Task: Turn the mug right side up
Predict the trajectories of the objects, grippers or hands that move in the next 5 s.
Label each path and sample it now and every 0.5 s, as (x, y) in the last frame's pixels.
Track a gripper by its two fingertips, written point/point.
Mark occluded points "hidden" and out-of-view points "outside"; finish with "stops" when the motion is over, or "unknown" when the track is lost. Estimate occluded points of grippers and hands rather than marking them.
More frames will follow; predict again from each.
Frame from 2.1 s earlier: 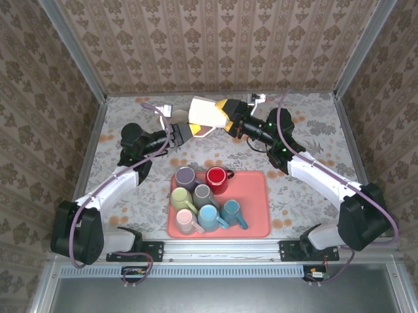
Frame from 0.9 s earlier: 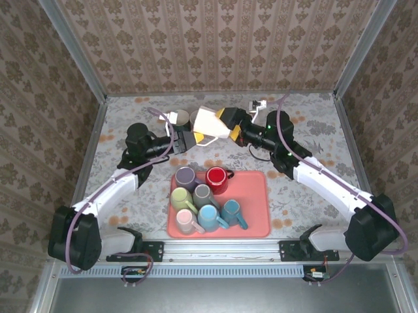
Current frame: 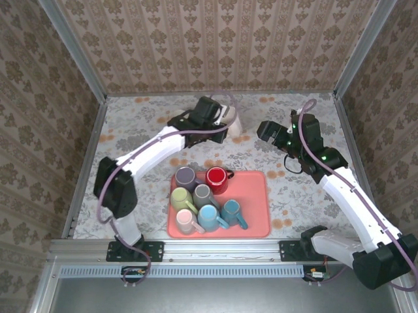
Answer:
white mug: (231, 122) hidden hidden (220, 122) stops
robot's left gripper: (221, 130)/(224, 131) (217, 129)/(220, 130) (215, 129)/(217, 130) (210, 131)/(218, 133) (209, 125)/(219, 126) (162, 133)/(174, 135) (154, 151)/(167, 153) (156, 154)/(169, 156) stops
robot's right gripper: (262, 127)/(283, 137) (262, 136)/(282, 144) (262, 139)/(282, 147) (262, 140)/(282, 147) (261, 143)/(282, 149) (238, 163)/(259, 158) (229, 187)/(249, 172) (229, 197)/(246, 180) (228, 205)/(244, 187) (227, 213)/(240, 196) (229, 212)/(243, 197)

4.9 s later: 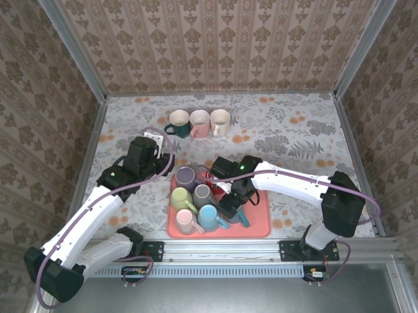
blue floral mug: (234, 211) (235, 210) (240, 201) (245, 185) (241, 158) (232, 131) (226, 118) (223, 117) (219, 122) (217, 132) (218, 131)
robot's left gripper: (157, 155)/(170, 157) (157, 155)/(170, 157) (157, 155)/(170, 157) (157, 154)/(170, 157) (164, 156)/(177, 159) (183, 149)/(192, 149) (207, 132)/(207, 130) (217, 132)/(215, 130) (215, 136)/(215, 135) (211, 146)/(211, 146) (207, 146)/(208, 146)
robot's right gripper: (229, 212)/(242, 197) (233, 213)/(244, 201) (235, 206)/(246, 196) (243, 186)/(257, 181) (245, 157)/(258, 159) (236, 130)/(244, 137) (232, 112)/(235, 120) (227, 117)/(230, 124) (222, 121)/(225, 127) (220, 129)/(226, 137) (242, 132)/(256, 141)

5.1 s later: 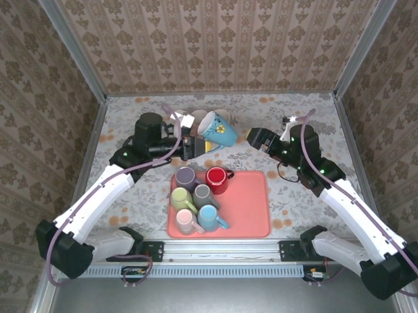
blue floral mug: (218, 131) (245, 132) hidden hidden hidden hidden (239, 125) stops
robot's left gripper: (209, 145)/(210, 145) (232, 141)/(235, 143) (242, 132)/(245, 133) (234, 133)/(237, 134) (233, 133)/(238, 134) (231, 133)/(242, 135) (200, 136)/(211, 139) (158, 154)/(170, 155) (156, 156)/(167, 157) stops
robot's right gripper: (249, 133)/(266, 142) (291, 133)/(316, 144) (293, 141)/(318, 151) (291, 147)/(317, 156) (289, 146)/(314, 155) (283, 147)/(308, 153) (248, 167)/(266, 158) (215, 210)/(223, 188) (207, 219)/(214, 195) (205, 221)/(212, 195) (204, 221)/(212, 197)

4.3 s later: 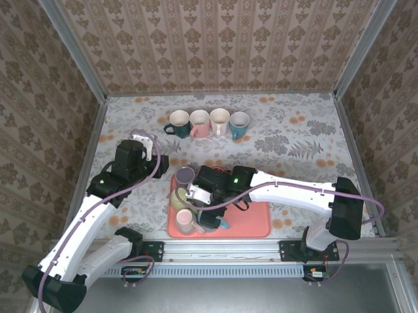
light blue mug: (210, 218) (210, 218) (210, 218) (210, 218) (210, 216) (214, 214) (219, 208) (226, 195) (228, 156) (221, 127) (217, 123)
robot's left gripper: (153, 157)/(165, 158) (154, 157)/(165, 158) (154, 157)/(165, 158) (154, 158)/(165, 159) (154, 157)/(165, 158) (154, 157)/(165, 158) (154, 157)/(165, 158) (154, 157)/(165, 158) (166, 159)/(179, 160) (199, 148)/(205, 148) (209, 138)/(210, 136)
robot's right gripper: (205, 220)/(212, 196) (204, 221)/(211, 196) (207, 223)/(215, 200) (205, 223)/(213, 202) (206, 220)/(213, 205) (211, 219)/(220, 202) (212, 216)/(219, 204) (221, 198)/(231, 187) (230, 151)/(239, 151) (226, 122)/(231, 127) (225, 120)/(227, 125)

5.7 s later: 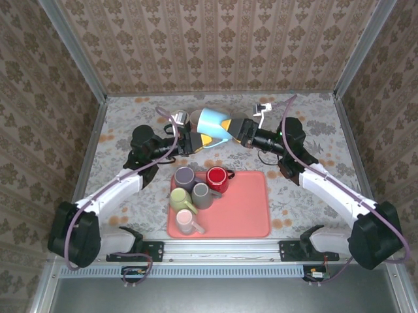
light blue mug: (215, 126) (213, 139) (235, 141) (257, 134) (259, 132) (259, 130) (259, 128) stops
robot's left gripper: (211, 140)/(211, 139) (202, 150)/(203, 151) (225, 151)/(227, 152) (250, 136)/(253, 137) (252, 137)/(255, 138) (253, 136)/(256, 137) (251, 135)/(253, 136) (250, 132)/(256, 134) (247, 127)/(254, 131) (193, 136)/(202, 138) (140, 155)/(150, 154)
robot's right gripper: (222, 124)/(227, 129) (235, 135)/(252, 139) (281, 126)/(307, 137) (298, 134)/(324, 148) (294, 149)/(319, 161) (293, 153)/(317, 163) (291, 154)/(315, 163) (290, 152)/(314, 161) (281, 152)/(306, 155) (240, 171)/(259, 159) (190, 222)/(206, 201)

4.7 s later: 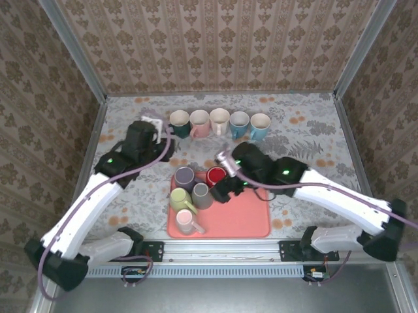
pale pink mug: (187, 221) (187, 221) (187, 221) (188, 221) (192, 218) (198, 188) (204, 153) (208, 132) (212, 121) (214, 115) (213, 114)
robot's left gripper: (162, 141)/(171, 142) (139, 155)/(150, 153) (137, 152)/(148, 150) (136, 152)/(147, 150) (136, 152)/(147, 150) (137, 152)/(148, 150) (142, 152)/(154, 150) (184, 138)/(193, 138) (195, 129)/(199, 128) (202, 130)/(203, 131) (213, 130)/(212, 129)
robot's right gripper: (213, 189)/(230, 171) (183, 224)/(201, 205) (180, 228)/(199, 210) (185, 228)/(198, 215) (189, 224)/(201, 212) (195, 215)/(207, 204) (204, 154)/(216, 154) (208, 129)/(216, 136) (213, 117)/(218, 126) (216, 110)/(219, 120) (213, 113)/(215, 123)

